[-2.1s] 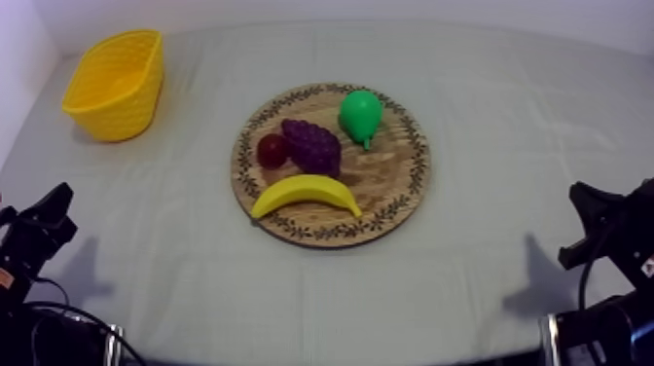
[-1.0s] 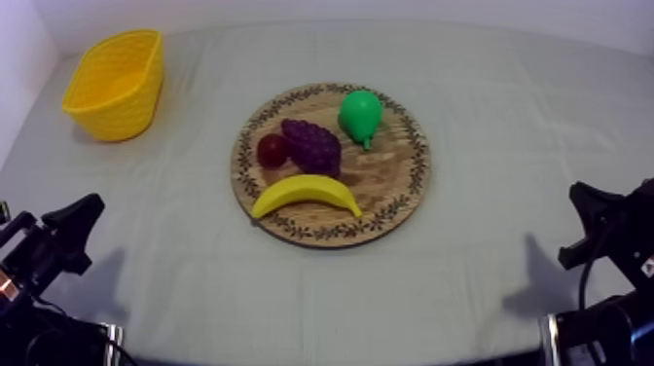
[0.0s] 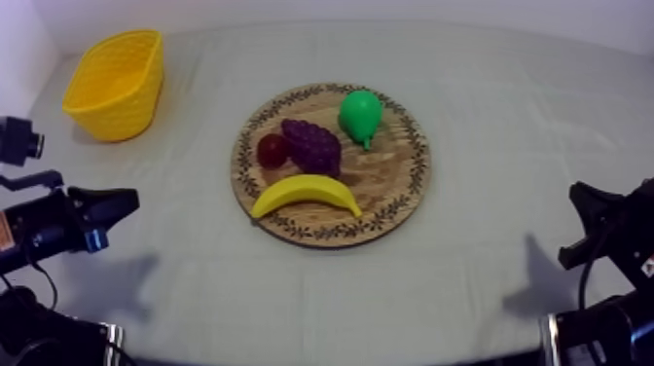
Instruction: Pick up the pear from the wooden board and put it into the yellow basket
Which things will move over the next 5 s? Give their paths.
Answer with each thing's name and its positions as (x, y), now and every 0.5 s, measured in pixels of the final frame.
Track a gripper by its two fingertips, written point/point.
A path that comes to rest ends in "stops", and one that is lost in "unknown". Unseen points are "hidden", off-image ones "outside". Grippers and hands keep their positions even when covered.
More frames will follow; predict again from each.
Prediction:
robot's left gripper: (139, 200)/(139, 200) (176, 145)/(176, 145) (270, 82)/(270, 82) (328, 39)/(328, 39) (347, 54)/(347, 54) (334, 58)/(369, 55) (324, 60)/(391, 56) (319, 84)/(389, 85) (324, 100)/(386, 104) (328, 114)/(386, 117) (336, 114)/(378, 116)

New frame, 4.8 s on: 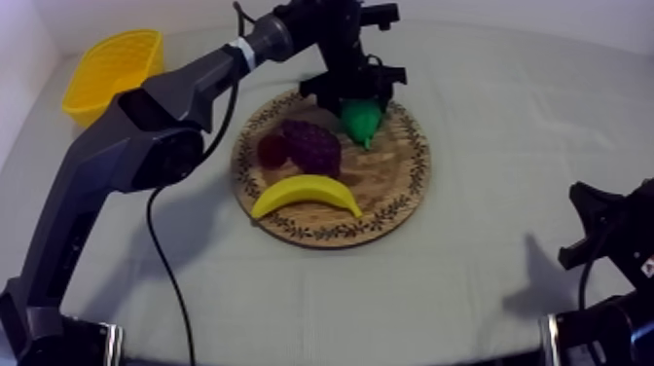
green toy pear: (361, 116) (365, 105) (355, 57) (281, 21) (156, 12) (96, 22) (65, 34) (93, 50) (113, 71) (122, 73) (130, 74)
robot's left gripper: (335, 115)/(378, 118) (338, 104)/(383, 106) (326, 58)/(380, 59) (256, 23)/(311, 16) (133, 24)/(180, 9) (43, 42)/(82, 20) (47, 49)/(85, 29) (76, 63)/(112, 46) (99, 85)/(133, 71) (92, 83)/(139, 63) (88, 70)/(134, 51)

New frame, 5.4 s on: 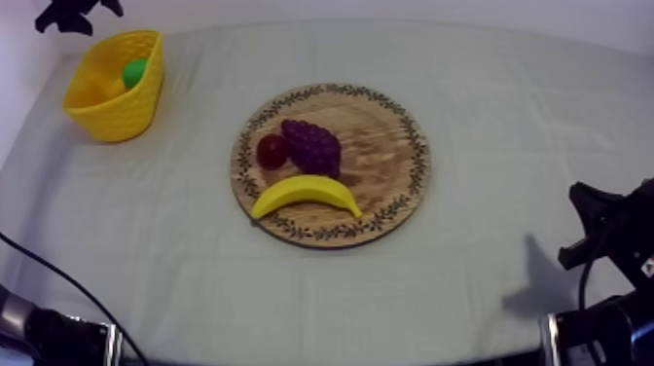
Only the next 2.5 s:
robot's left gripper: (89, 38)/(123, 23) (81, 36)/(95, 30) (76, 67)/(77, 67) (59, 125)/(59, 125) (60, 179)/(60, 179) (71, 203)/(71, 203)

